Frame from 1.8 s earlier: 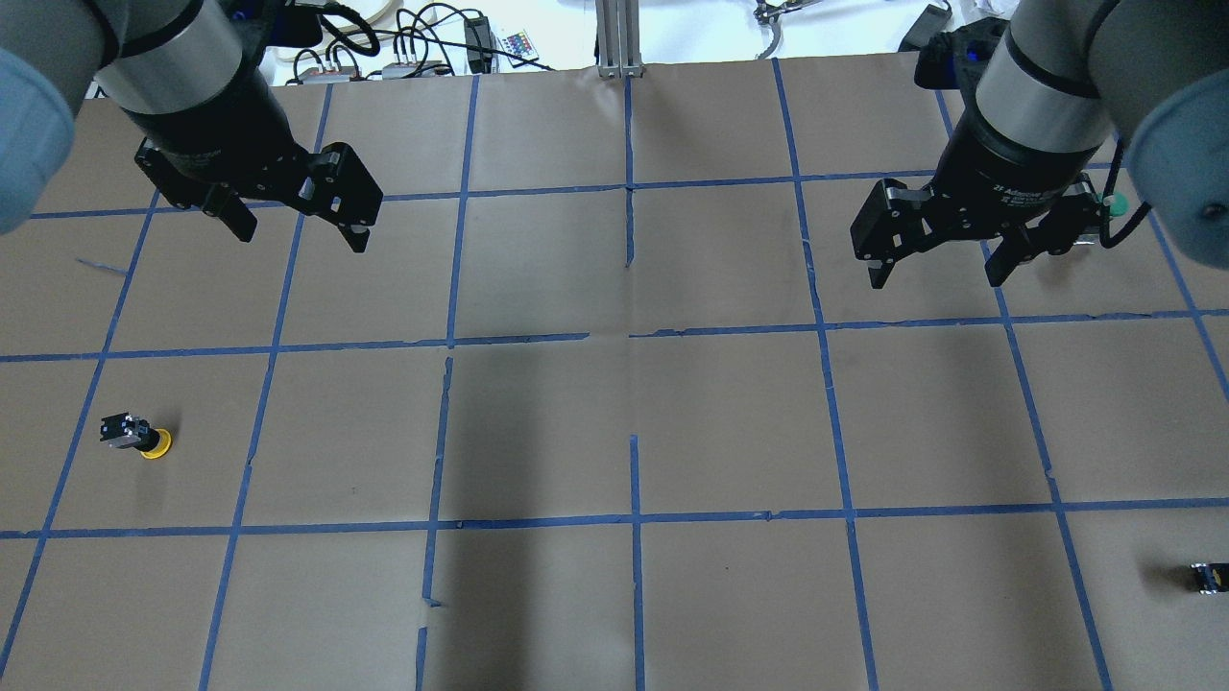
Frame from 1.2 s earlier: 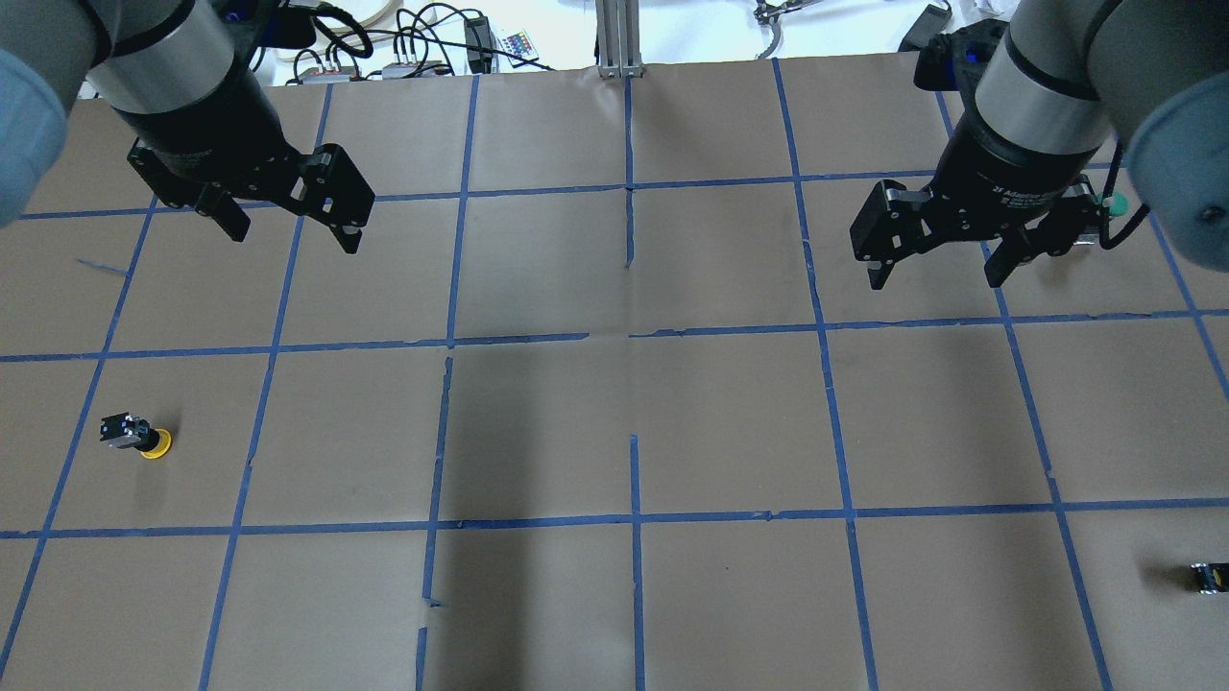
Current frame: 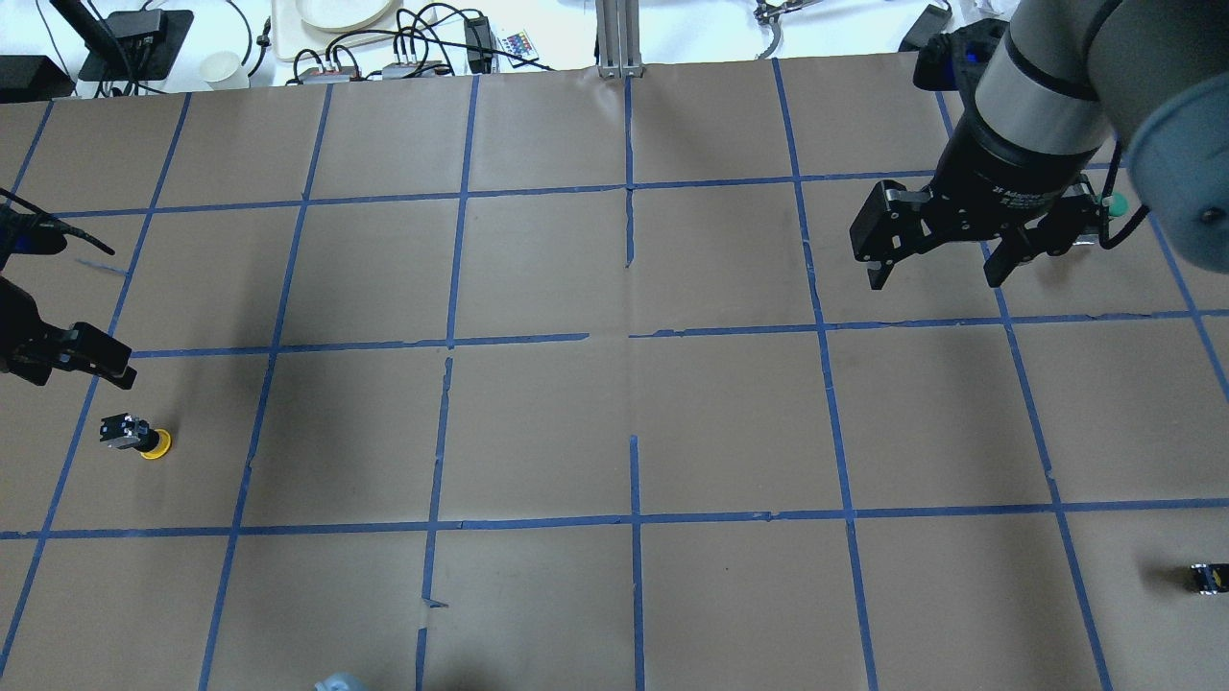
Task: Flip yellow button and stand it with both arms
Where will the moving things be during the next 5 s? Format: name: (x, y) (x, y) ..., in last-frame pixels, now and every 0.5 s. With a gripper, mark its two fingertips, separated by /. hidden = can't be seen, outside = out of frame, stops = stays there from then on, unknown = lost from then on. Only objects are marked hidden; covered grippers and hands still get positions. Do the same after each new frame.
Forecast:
yellow push button: (134, 436) (134, 436) (134, 436) (134, 436) (133, 431) (157, 407) (202, 378) (349, 302) (559, 201) (655, 127) (688, 77)
robot's left gripper: (49, 376)/(128, 378) (54, 419)/(128, 415) (79, 424)/(147, 419) (91, 428)/(153, 424) (105, 432)/(148, 429) (111, 409)/(141, 408) (213, 353)/(240, 351) (376, 252)/(401, 242) (547, 213)/(570, 192) (639, 130)/(656, 91) (669, 91)/(680, 45)
robot's right gripper: (882, 278)/(989, 275) (881, 273)/(988, 269) (880, 276)/(987, 273) (878, 277)/(984, 274) (878, 279)/(984, 278) (882, 289)/(987, 287) (885, 287)/(991, 286) (873, 287)/(980, 303) (817, 254)/(902, 326) (815, 164)/(872, 269) (798, 49)/(825, 163)

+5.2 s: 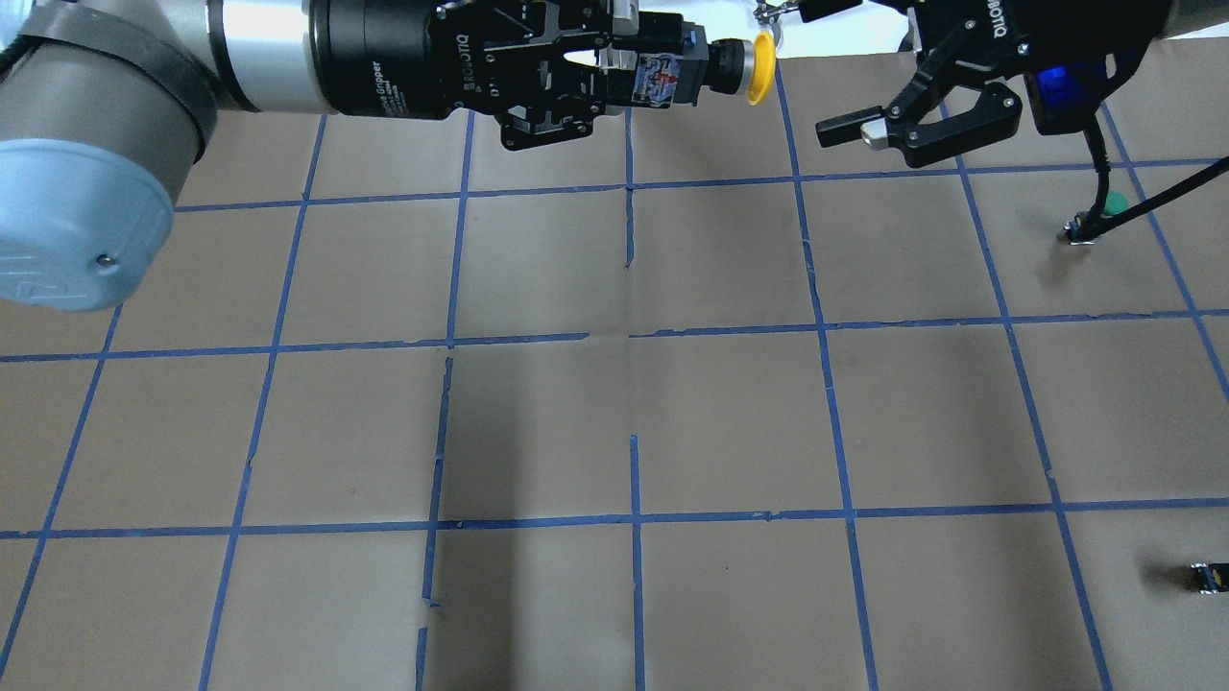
yellow push button: (699, 65) (703, 51) (704, 49) (705, 48) (706, 44) (707, 40) (718, 31) (812, 42) (889, 159) (989, 240) (1117, 288)
robot's left gripper: (678, 84)/(690, 34) (684, 69)/(695, 11) (685, 67)/(696, 8) (685, 66)/(697, 6) (685, 66)/(697, 6) (684, 68)/outside (659, 93)/outside (622, 126)/outside (522, 186)/(592, 114) (346, 222)/(445, 200) (266, 205)/(374, 210)
robot's right gripper: (795, 14)/(812, 128) outside/(791, 78) outside/(771, 88) outside/(758, 103) (734, 25)/(736, 79) (736, 22)/(738, 72) (747, 16)/(748, 66) (844, 16)/(847, 67) (906, 126)/(926, 173) (1042, 231)/(1081, 259) (1136, 247)/(1179, 252)

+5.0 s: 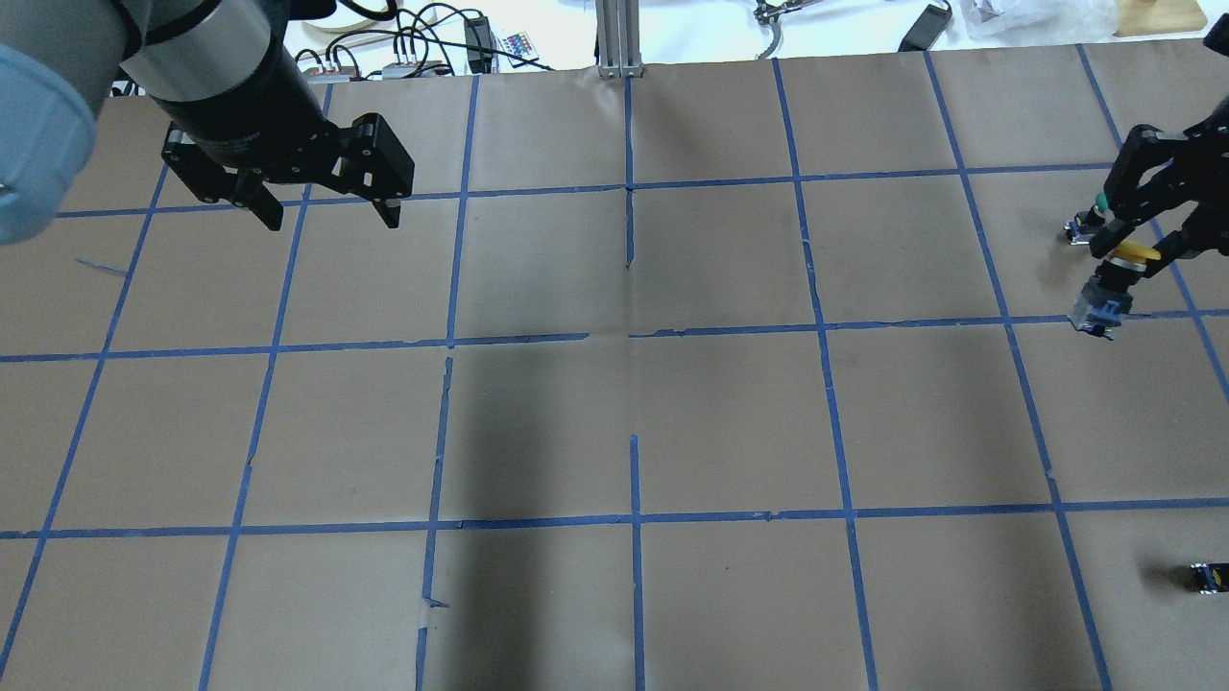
yellow push button: (1112, 288) (1168, 293) (1203, 306) (1195, 313) (1196, 337) (1177, 360) (1168, 372) (1163, 382) (1156, 391) stops
robot's right gripper: (1132, 247)/(1175, 254) (1170, 253)/(1205, 242) (1203, 298)/(1224, 276) (1201, 318)/(1209, 287) (1212, 344)/(1214, 311) (1191, 369)/(1189, 338) (1172, 385)/(1168, 355) (1179, 392)/(1173, 361) (1171, 399)/(1164, 369) (1179, 410)/(1168, 350) (1210, 385)/(1213, 325)

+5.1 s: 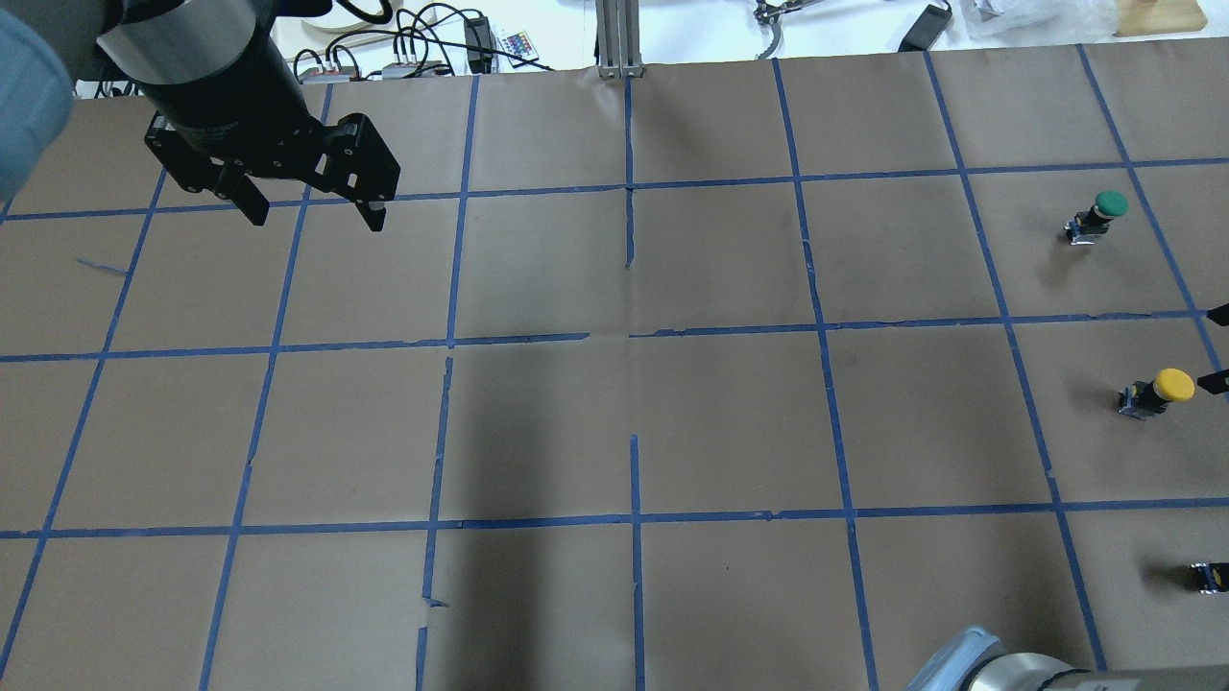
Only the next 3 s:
robot's right gripper: (1212, 376)/(1223, 316) (1146, 314)/(1212, 283) (1009, 273)/(1105, 281) (895, 252)/(1000, 275) (872, 263)/(985, 285) (881, 257)/(998, 278) (886, 256)/(1003, 278)

